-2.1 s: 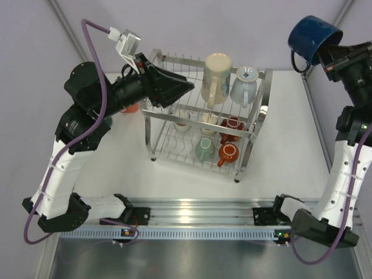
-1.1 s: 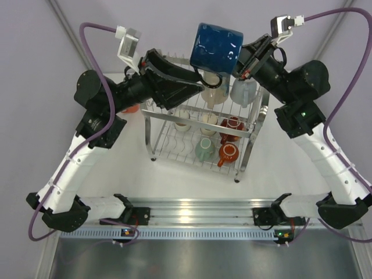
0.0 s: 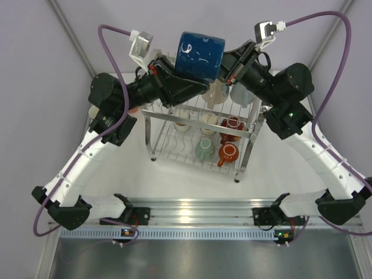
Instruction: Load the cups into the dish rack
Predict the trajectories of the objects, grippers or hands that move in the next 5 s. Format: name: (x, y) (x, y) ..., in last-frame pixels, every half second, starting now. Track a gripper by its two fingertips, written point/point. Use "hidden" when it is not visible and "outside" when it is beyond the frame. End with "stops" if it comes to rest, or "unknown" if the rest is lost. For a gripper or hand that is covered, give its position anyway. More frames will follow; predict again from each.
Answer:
dark blue mug: (200, 58) (203, 64) (197, 62) (184, 60) (176, 63) (180, 67) (184, 71) (187, 73) stops
robot's left gripper: (209, 83)/(208, 85) (209, 86)/(210, 88) (203, 85)/(204, 87) (187, 83)/(189, 83) (174, 82)/(177, 82) (180, 91)/(182, 92) (181, 92)/(184, 92) (182, 93)/(185, 93) stops
robot's right gripper: (196, 57)/(196, 58) (201, 60)/(200, 62) (215, 61)/(218, 64) (236, 65)/(241, 67) (257, 70)/(270, 74) (268, 73)/(283, 78) (270, 73)/(285, 78) (272, 74)/(288, 78) stops

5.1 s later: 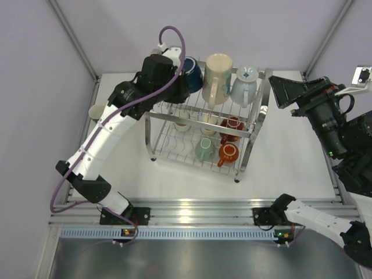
robot's left gripper: (184, 93)/(188, 94) (184, 93)/(189, 94) (189, 96)/(192, 97) (191, 95)/(194, 96) (190, 95)/(196, 96) (180, 85)/(188, 86) (151, 56)/(162, 56) (115, 48)/(126, 45) (92, 75)/(100, 70) (94, 100)/(100, 96) (90, 111)/(96, 106)
robot's right gripper: (272, 76)/(289, 80) (272, 76)/(289, 80) (269, 77)/(287, 81) (270, 78)/(287, 83) (270, 78)/(288, 83) (270, 79)/(288, 84) (270, 80)/(288, 85) (269, 83)/(290, 86) (267, 93)/(289, 93) (264, 100)/(288, 98) (266, 99)/(291, 97)

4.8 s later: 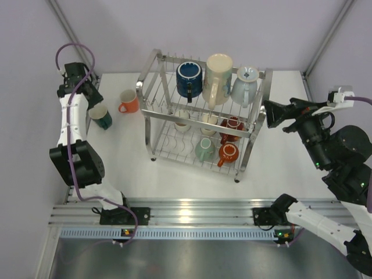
dark green mug: (101, 117) (101, 117) (101, 117) (102, 118) (107, 117) (109, 92) (105, 57) (113, 30) (134, 25) (144, 33) (151, 39)
robot's left gripper: (93, 107)/(99, 102) (92, 117)/(98, 113) (91, 123)/(97, 119) (97, 127)/(101, 124) (100, 125)/(101, 124) (105, 101)/(106, 100) (102, 76)/(103, 75) (102, 35)/(102, 34) (134, 29)/(133, 28) (149, 39)/(147, 38) (156, 47)/(155, 46)
robot's right gripper: (266, 99)/(291, 97) (267, 99)/(293, 97) (266, 98)/(292, 96) (265, 98)/(292, 96) (264, 98)/(291, 96) (259, 96)/(285, 92) (242, 94)/(265, 84) (205, 87)/(221, 69) (182, 73)/(194, 54) (156, 80)/(165, 61) (151, 73)/(160, 54)

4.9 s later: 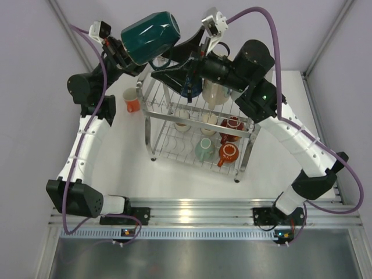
dark green mug: (151, 38) (151, 44) (152, 45) (152, 49) (163, 46) (169, 49) (170, 51) (167, 57) (164, 69) (164, 73) (163, 76)
robot's left gripper: (155, 45)/(153, 44) (157, 50)/(156, 49) (159, 51)/(157, 49) (165, 54)/(162, 50) (163, 59)/(160, 53) (155, 61)/(154, 55) (133, 69)/(136, 63) (119, 79)/(124, 73) (112, 80)/(117, 74) (124, 79)/(129, 74) (126, 72)/(130, 68)
robot's right gripper: (151, 74)/(160, 54) (152, 67)/(154, 63) (152, 68)/(153, 65) (152, 70)/(153, 69) (161, 69)/(163, 67) (167, 66)/(169, 65) (170, 75)/(173, 74) (164, 76)/(167, 75) (159, 88)/(163, 88) (164, 88)/(168, 87) (162, 90)/(165, 90)

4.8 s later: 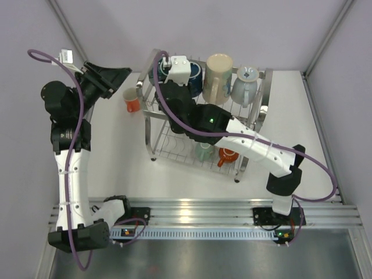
robot's left gripper: (126, 72)/(129, 68) (141, 72)/(144, 68) (147, 70)/(151, 66) (147, 68)/(151, 64) (150, 67)/(154, 64) (131, 61)/(138, 57) (106, 75)/(115, 69) (99, 94)/(114, 87) (114, 100)/(128, 97) (127, 98)/(138, 99) (127, 97)/(138, 98)
robot's right gripper: (163, 89)/(166, 89) (162, 90)/(166, 90) (164, 91)/(167, 90) (163, 91)/(166, 90) (157, 85)/(163, 84) (153, 86)/(161, 85) (168, 79)/(181, 73) (230, 106)/(249, 92) (259, 105)/(280, 95) (277, 103)/(298, 95) (277, 103)/(299, 95)

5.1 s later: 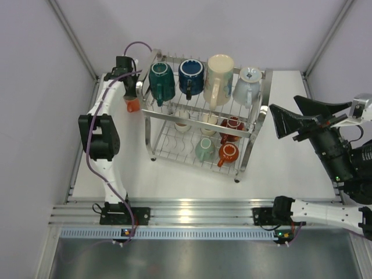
bright orange mug: (132, 100) (129, 102) (118, 103) (104, 92) (105, 72) (111, 61) (116, 74) (121, 84) (120, 88) (125, 91) (133, 93)
robot's left gripper: (127, 96)/(138, 97) (132, 102)/(139, 102) (124, 104)/(125, 103) (106, 85)/(108, 84) (104, 62)/(105, 61) (109, 51)/(109, 51) (110, 77)/(110, 79) (118, 84)/(118, 86) (116, 92)/(116, 93) (117, 94)/(117, 96) (118, 86)/(116, 104)
robot's right gripper: (273, 103)/(297, 95) (272, 103)/(296, 95) (261, 102)/(287, 93) (232, 108)/(255, 96) (201, 126)/(220, 110) (185, 119)/(201, 99) (136, 119)/(150, 104) (132, 115)/(140, 103) (120, 116)/(125, 109) (118, 116)/(119, 116) (130, 117)/(132, 116)

